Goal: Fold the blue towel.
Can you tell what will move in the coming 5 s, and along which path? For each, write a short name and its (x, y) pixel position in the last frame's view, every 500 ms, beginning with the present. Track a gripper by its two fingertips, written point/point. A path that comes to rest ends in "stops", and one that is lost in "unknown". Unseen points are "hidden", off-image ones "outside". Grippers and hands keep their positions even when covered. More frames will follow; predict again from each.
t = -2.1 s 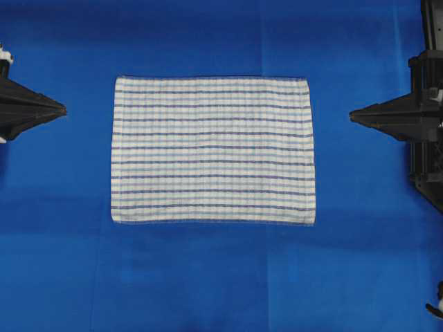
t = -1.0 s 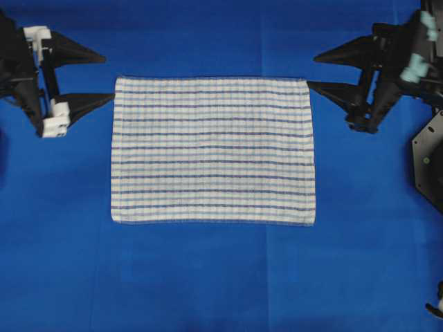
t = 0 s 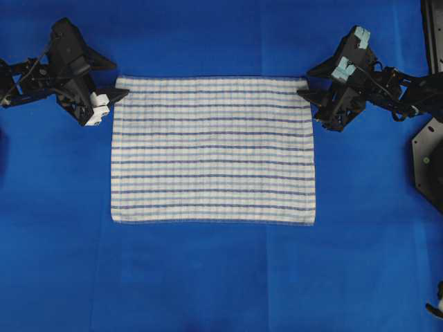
blue striped towel: (213, 150) (213, 151) (213, 151) (213, 155) (213, 174) (213, 180) (213, 183) stops
robot's left gripper: (113, 65)/(128, 94) (123, 85)/(125, 88) (125, 83)/(126, 87) (124, 98)/(125, 103) (116, 148)/(115, 153) (114, 179)/(113, 184) (115, 185)/(114, 190) (118, 175)/(109, 218) (126, 148)/(125, 187) (135, 130)/(137, 166) (136, 149)/(137, 158)
robot's right gripper: (300, 94)/(314, 73) (304, 87)/(306, 84) (303, 83)/(305, 80) (315, 105)/(317, 101) (327, 140)/(328, 136) (323, 166)/(324, 161) (313, 187)/(314, 180) (312, 218)/(312, 177) (303, 189)/(309, 151) (295, 166)/(305, 131) (295, 155)/(297, 149)

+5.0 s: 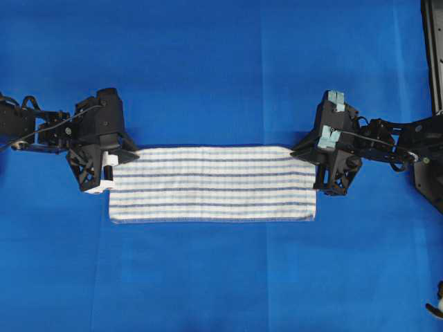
blue striped towel: (213, 184) (213, 185) (214, 183) (224, 175) (240, 161) (259, 152) (262, 142) (255, 146) (246, 155) (235, 153) (215, 148)
robot's left gripper: (136, 149)/(137, 158) (136, 158)/(136, 162) (138, 153)/(138, 157) (159, 172)/(160, 176) (230, 205)/(230, 210) (280, 215)/(280, 220) (280, 216)/(280, 220) (263, 221)/(264, 225) (239, 218)/(240, 222) (219, 222)/(223, 244) (179, 222)/(184, 251)
robot's right gripper: (295, 156)/(297, 149) (296, 154)/(296, 152) (300, 154)/(300, 152) (292, 139)/(293, 136) (270, 81)/(271, 78) (270, 57)/(271, 54) (265, 41)/(266, 38) (253, 49)/(254, 46) (236, 52)/(237, 50) (219, 52)/(220, 50) (199, 65)/(213, 30)

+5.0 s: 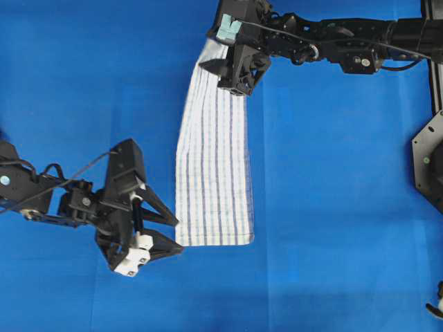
blue striped towel: (214, 148) (213, 147) (213, 147) (213, 147) (213, 147) (213, 147) (213, 146) (213, 145) (213, 153) (213, 169) (213, 185)
robot's left gripper: (177, 221)/(183, 251) (151, 193)/(156, 227) (152, 97)/(160, 136) (164, 66)/(175, 106) (164, 26)/(183, 58) (176, 35)/(195, 65) (190, 56)/(194, 63) (191, 58)/(193, 62) (196, 58)/(198, 62) (197, 124)/(198, 128) (196, 194)/(196, 199)
robot's right gripper: (198, 66)/(213, 29) (207, 66)/(222, 27) (246, 70)/(262, 30) (251, 74)/(267, 33) (236, 65)/(254, 30) (235, 71)/(254, 40) (237, 64)/(244, 53) (239, 64)/(242, 58) (241, 65)/(245, 58) (245, 125)/(247, 117) (250, 187)/(251, 179)

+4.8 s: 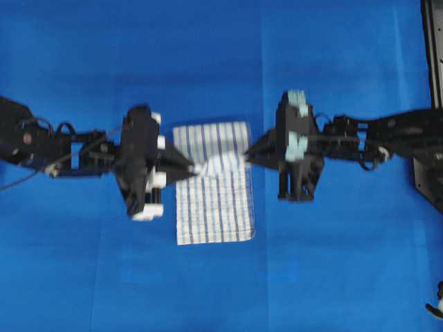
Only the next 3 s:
blue striped towel: (213, 182) (214, 190) (214, 194) (215, 197) stops
robot's left gripper: (197, 168)/(197, 173) (196, 210)/(196, 215) (195, 220)/(195, 225) (188, 201)/(185, 244) (163, 182)/(158, 227) (114, 146)/(104, 195) (72, 132)/(61, 180)
robot's right gripper: (248, 161)/(249, 153) (251, 199)/(251, 191) (250, 213)/(251, 206) (252, 236)/(252, 190) (267, 225)/(263, 177) (323, 201)/(313, 148) (356, 188)/(346, 136)

